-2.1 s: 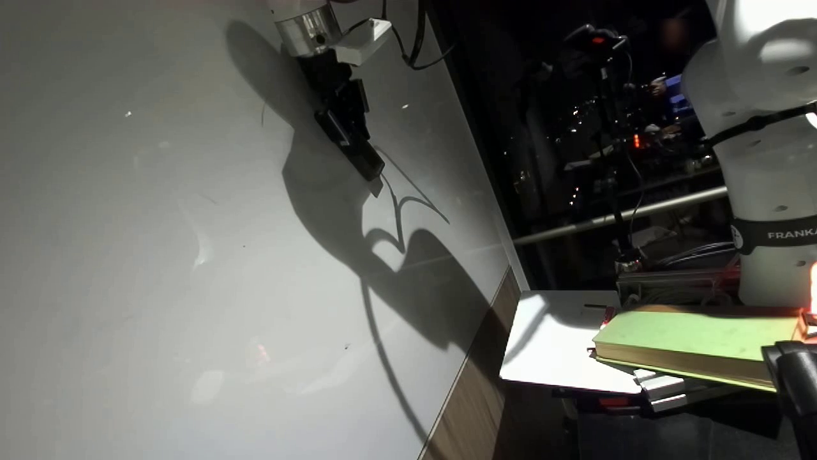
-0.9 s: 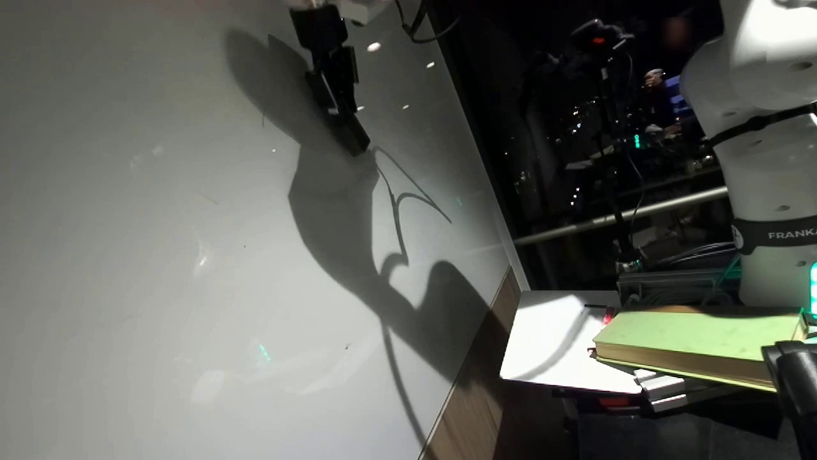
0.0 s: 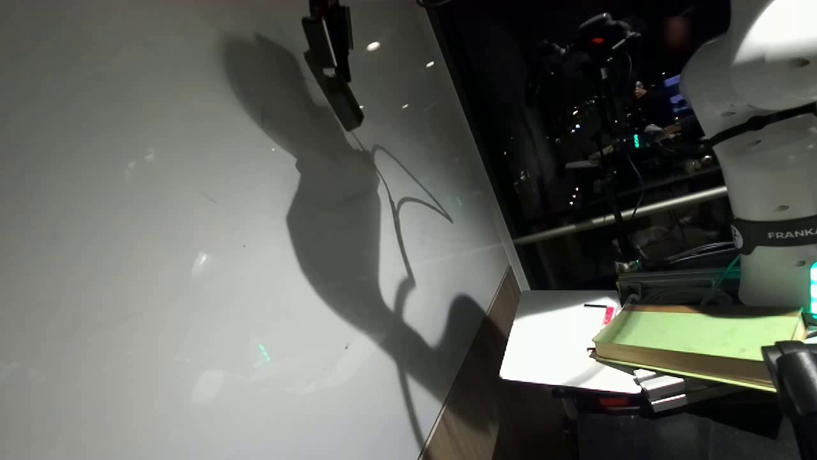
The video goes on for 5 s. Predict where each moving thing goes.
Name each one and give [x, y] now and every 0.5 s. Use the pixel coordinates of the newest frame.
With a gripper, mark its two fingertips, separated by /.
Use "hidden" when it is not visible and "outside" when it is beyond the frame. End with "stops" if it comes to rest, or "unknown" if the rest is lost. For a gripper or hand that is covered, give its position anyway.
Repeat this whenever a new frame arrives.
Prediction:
black whiteboard eraser: [334, 91] [326, 118] [330, 114] [342, 93] [350, 73] [295, 90] [257, 103] [250, 102] [248, 93] stops
gripper: [344, 82]/[337, 92] [333, 114]/[326, 126] [336, 113]/[327, 125] [355, 77]/[346, 88] [364, 66]/[355, 76] [302, 80]/[290, 90] [271, 93]/[257, 106] [264, 92]/[253, 108] [264, 84]/[253, 100] [262, 80]/[249, 96] [262, 88]/[249, 106]

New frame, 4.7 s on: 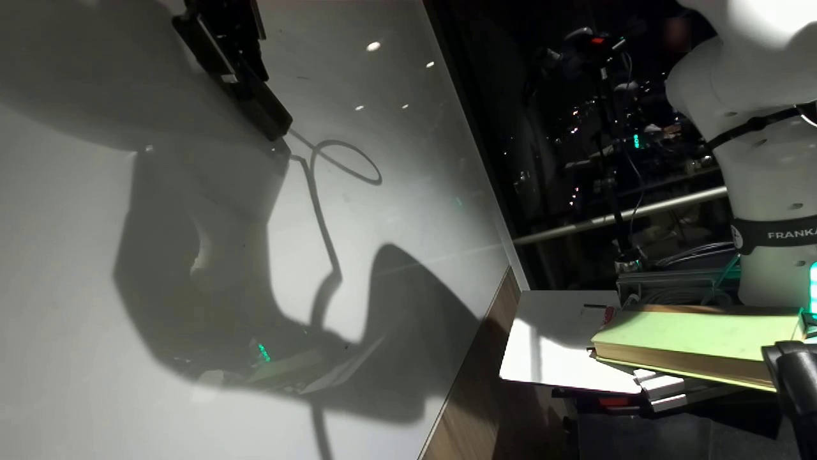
black whiteboard eraser: [244, 89] [247, 93] [251, 97] [256, 98] [263, 94] [264, 93] [261, 94] [259, 95] [284, 101] [312, 107] [309, 99]
gripper: [261, 80]/[249, 97] [262, 91]/[250, 109] [265, 91]/[253, 109] [273, 85]/[260, 105] [282, 79]/[269, 100] [279, 82]/[265, 104] [276, 81]/[262, 103] [276, 81]/[261, 102] [274, 83]/[259, 104] [315, 101]/[304, 117] [333, 95]/[324, 110]

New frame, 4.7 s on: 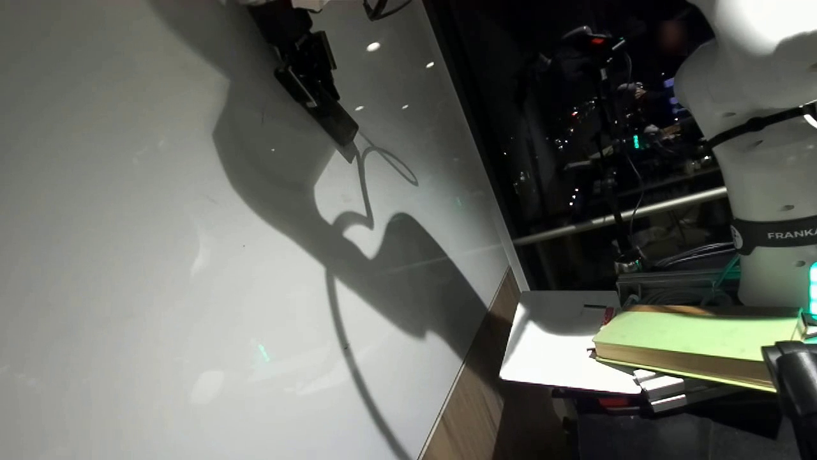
black whiteboard eraser: [324, 110] [295, 90] [266, 70] [249, 60] [239, 82] [230, 154] [244, 147] [269, 110] [305, 75] [337, 86] [391, 144]
gripper: [334, 100]/[324, 115] [318, 77]/[307, 91] [268, 34]/[251, 45] [267, 56]/[252, 68] [260, 76]/[245, 89] [248, 144]/[234, 164] [262, 135]/[249, 155] [282, 99]/[271, 116] [318, 66]/[308, 80] [349, 76]/[338, 89] [371, 130]/[365, 143]

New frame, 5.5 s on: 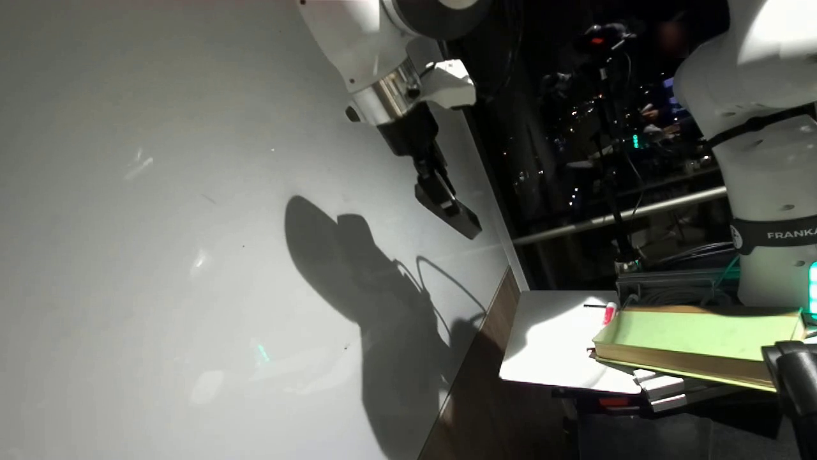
black whiteboard eraser: [449, 210] [510, 265] [536, 296] [537, 303] [536, 307] [533, 310] [533, 313] stops
gripper: [449, 195]/[452, 212] [509, 252]/[516, 270] [532, 281]/[541, 300] [531, 288]/[539, 307] [533, 293]/[540, 312] [532, 295]/[537, 314] [532, 299]/[534, 319] [526, 291]/[528, 322] [528, 291]/[529, 324] [505, 296]/[506, 328] [508, 281]/[514, 311]

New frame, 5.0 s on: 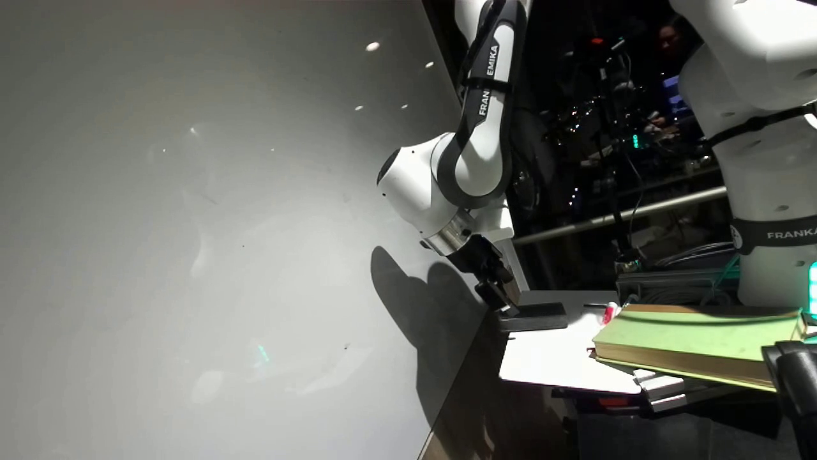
gripper: [508, 281]/[514, 311] [525, 286]/[532, 315] [531, 300]/[537, 325] [535, 307]/[539, 324] [538, 309]/[543, 327] [530, 307]/[531, 325] [533, 306]/[533, 326] [539, 308]/[538, 329] [538, 300]/[536, 334] [523, 289]/[520, 323] [502, 265]/[503, 296]

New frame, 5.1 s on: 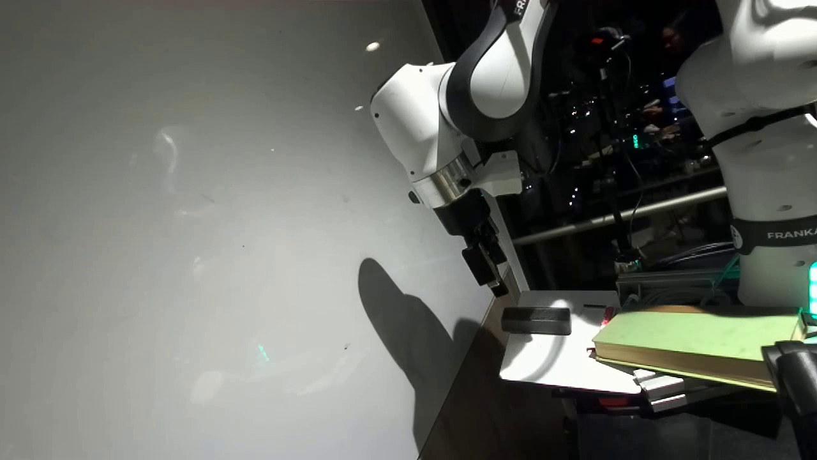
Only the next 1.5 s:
gripper: [501, 263]/[502, 293] [496, 244]/[503, 269] [499, 240]/[508, 265] [499, 240]/[508, 265]

